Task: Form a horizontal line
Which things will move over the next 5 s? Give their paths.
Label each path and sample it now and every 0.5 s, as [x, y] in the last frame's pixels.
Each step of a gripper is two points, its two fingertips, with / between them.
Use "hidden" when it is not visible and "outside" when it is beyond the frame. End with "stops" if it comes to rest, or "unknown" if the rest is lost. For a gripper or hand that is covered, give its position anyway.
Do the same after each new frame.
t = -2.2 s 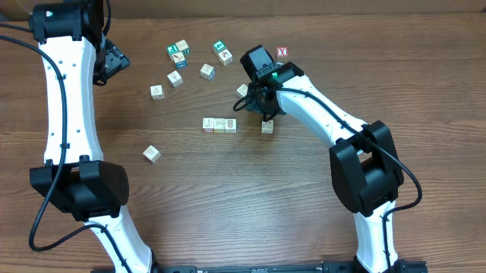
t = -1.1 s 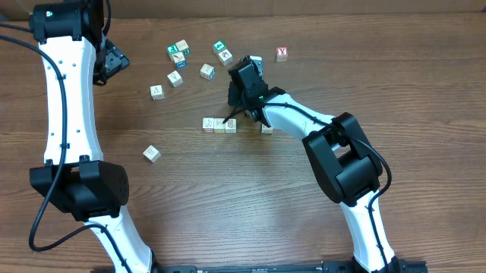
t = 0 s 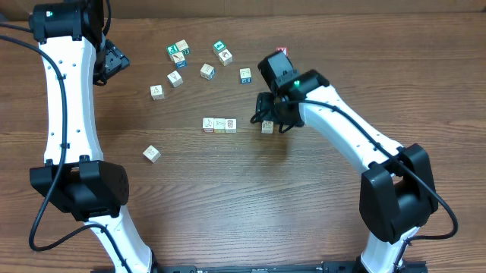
robot's right gripper: [262, 115]/[286, 118] [259, 126]/[279, 129] [262, 126]/[279, 128] [262, 124]/[279, 125] [263, 124]/[279, 125] [263, 124]/[279, 125] [264, 124]/[278, 124] stops

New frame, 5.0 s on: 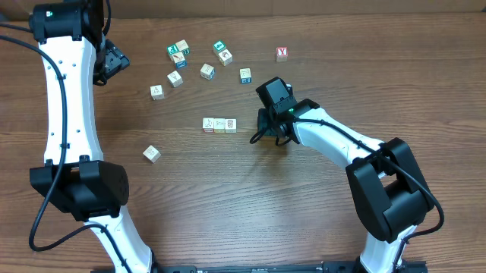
robot's right gripper: [266, 123]/[275, 124] [252, 123]/[259, 123] [249, 124]/[257, 124] [249, 125]/[256, 125] [244, 127]/[263, 127] [244, 124]/[265, 124] [251, 119]/[284, 122] [266, 121]/[271, 121] stops

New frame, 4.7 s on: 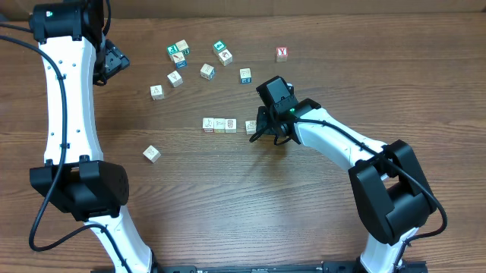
robot's right gripper: [269, 122]/[269, 122] [269, 122]/[269, 122] [269, 122]/[269, 122] [269, 124]/[269, 124] [269, 125]/[269, 125] [269, 125]/[269, 125] [266, 128]/[266, 128] [259, 128]/[259, 128] [262, 127]/[262, 127] stops

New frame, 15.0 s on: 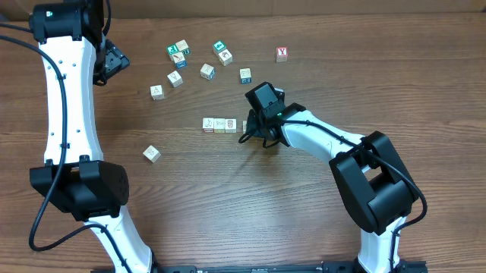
robot's right gripper: [259, 127]/[259, 127] [256, 126]/[256, 126] [256, 128]/[256, 128] [256, 135]/[256, 135] [254, 135]/[254, 135] [250, 141]/[250, 141] [248, 140]/[248, 140] [250, 139]/[250, 139] [257, 138]/[257, 138] stops

